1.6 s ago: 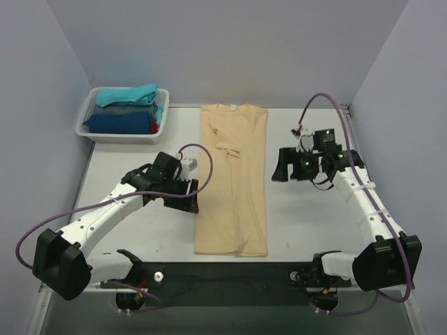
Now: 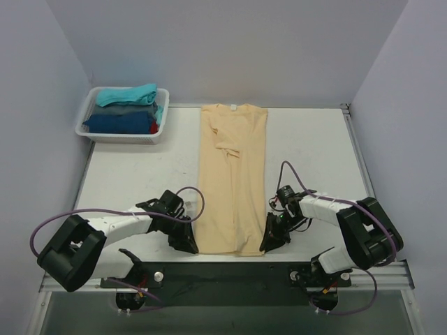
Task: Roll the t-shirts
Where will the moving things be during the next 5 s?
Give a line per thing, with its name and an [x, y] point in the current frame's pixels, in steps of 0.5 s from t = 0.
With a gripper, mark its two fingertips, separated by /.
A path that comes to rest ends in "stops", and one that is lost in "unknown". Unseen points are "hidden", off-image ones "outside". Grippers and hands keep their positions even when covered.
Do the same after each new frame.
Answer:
peach t-shirt: [233, 180] [233, 179] [233, 177] [233, 176] [233, 175] [233, 171] [233, 167] stops
robot's left gripper: [196, 251]/[198, 250] [199, 239]/[199, 239] [199, 237]/[199, 237] [199, 234]/[199, 234] [199, 236]/[199, 236] [200, 226]/[200, 226] [198, 219]/[198, 219] [198, 214]/[199, 213] [188, 186]/[195, 187] [201, 216]/[201, 234] [204, 223]/[202, 235]
robot's right gripper: [260, 249]/[263, 251] [262, 242]/[264, 243] [263, 238]/[265, 239] [260, 240]/[261, 241] [260, 236]/[262, 238] [260, 223]/[261, 226] [259, 212]/[260, 214] [259, 210]/[261, 216] [272, 181]/[281, 187] [270, 229]/[272, 210] [264, 236]/[261, 217]

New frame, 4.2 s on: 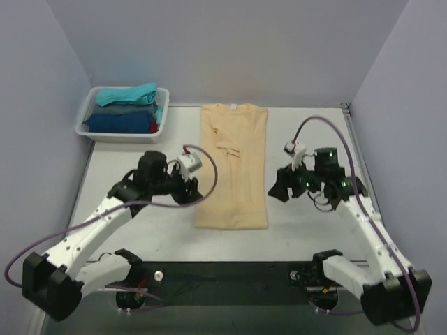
robot's left gripper: [196, 187]/[203, 197] [204, 218]/[203, 235] [202, 226]/[200, 234] [202, 227]/[202, 227] [205, 227]/[205, 227] [204, 220]/[204, 220] [206, 219]/[206, 219] [204, 221]/[204, 221] [206, 210]/[206, 210] [204, 200]/[204, 200] [205, 197]/[205, 197]
robot's right gripper: [269, 192]/[280, 184] [268, 236]/[266, 217] [263, 234]/[260, 216] [261, 233]/[259, 215] [257, 234]/[256, 215] [253, 239]/[251, 219] [248, 231]/[248, 215] [254, 225]/[254, 222] [260, 216]/[260, 213] [258, 203]/[259, 202] [258, 202]/[258, 201]

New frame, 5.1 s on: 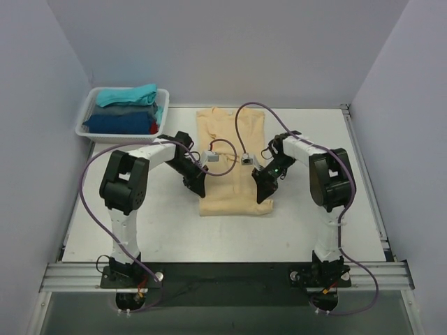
robot's left gripper: [204, 195]/[204, 195] [195, 188]/[197, 191] [214, 203]/[215, 219] [213, 190]/[215, 206] [214, 199]/[215, 214] [216, 206]/[216, 206] [218, 197]/[218, 197] [216, 204]/[216, 204] [218, 203]/[218, 203] [217, 201]/[217, 201] [216, 194]/[216, 194]
robot's right gripper: [258, 202]/[258, 200] [259, 200]/[260, 199] [260, 201]/[261, 200] [257, 201]/[257, 200] [253, 194]/[253, 193] [252, 194]/[252, 193] [255, 190]/[258, 185] [262, 196]/[268, 176] [254, 216]/[255, 193] [247, 216]/[247, 196] [249, 196]/[249, 192]

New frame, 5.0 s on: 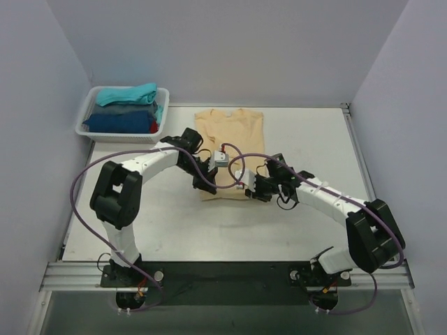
peach t-shirt: [231, 155] [233, 157] [233, 155] [228, 157] [225, 159] [226, 159] [226, 160] [225, 160] stops
robot's left gripper: [216, 193]/[216, 193] [216, 189]/[216, 189] [219, 180]/[219, 180] [212, 188]/[212, 188] [210, 187]/[210, 187] [210, 185]/[210, 185] [202, 173]/[205, 182] [208, 197]/[208, 216] [215, 196]/[214, 202] [215, 201]/[215, 203] [216, 201]/[216, 202]
robot's right gripper: [249, 197]/[249, 192] [251, 196]/[251, 193] [251, 191]/[251, 190] [246, 189]/[247, 188] [244, 185]/[244, 184] [245, 189]/[246, 189] [246, 192]/[248, 193] [245, 194]/[247, 194] [245, 193]/[247, 194] [265, 169]/[272, 166] [260, 215]/[264, 189]

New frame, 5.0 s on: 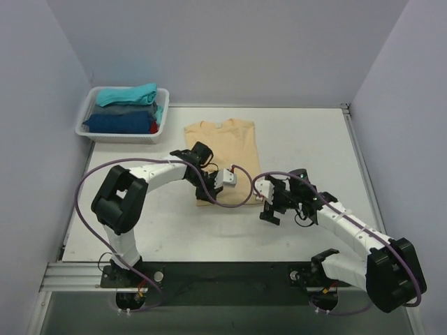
peach t-shirt: [224, 163] [224, 166] [223, 165] [225, 168] [227, 175] stops
robot's left gripper: [216, 201]/[216, 202] [215, 204]/[215, 205] [213, 201]/[212, 202] [209, 199]/[209, 199] [209, 202]/[209, 202] [211, 198]/[211, 198] [205, 198]/[206, 198] [211, 193]/[212, 209] [213, 194]/[213, 209] [211, 200]/[210, 212] [212, 204]/[212, 205]
robot's right gripper: [260, 215]/[264, 189] [252, 214]/[252, 187] [245, 204]/[244, 194] [243, 194]/[243, 190] [245, 205]/[245, 202] [247, 204]/[248, 203] stops

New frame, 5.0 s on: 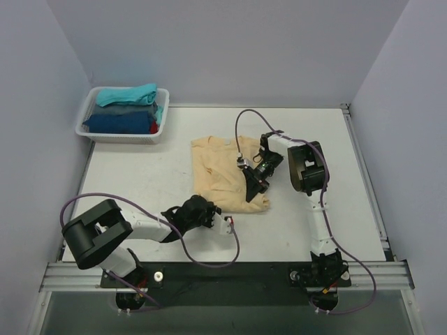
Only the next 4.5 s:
robot's left gripper: [212, 204]/[212, 205] [210, 206]/[210, 208] [210, 211]/[210, 213] [211, 210]/[211, 211] [210, 208]/[210, 209] [212, 202]/[212, 203] [210, 196]/[210, 196] [208, 192]/[208, 192] [195, 171]/[195, 176] [205, 198]/[203, 216]
robot's right gripper: [248, 201]/[249, 202] [263, 196]/[271, 173] [252, 226]/[251, 198] [249, 224]/[246, 202] [245, 208]/[244, 203] [247, 205]/[247, 201] [245, 200]/[245, 199] [242, 195]/[242, 195] stops

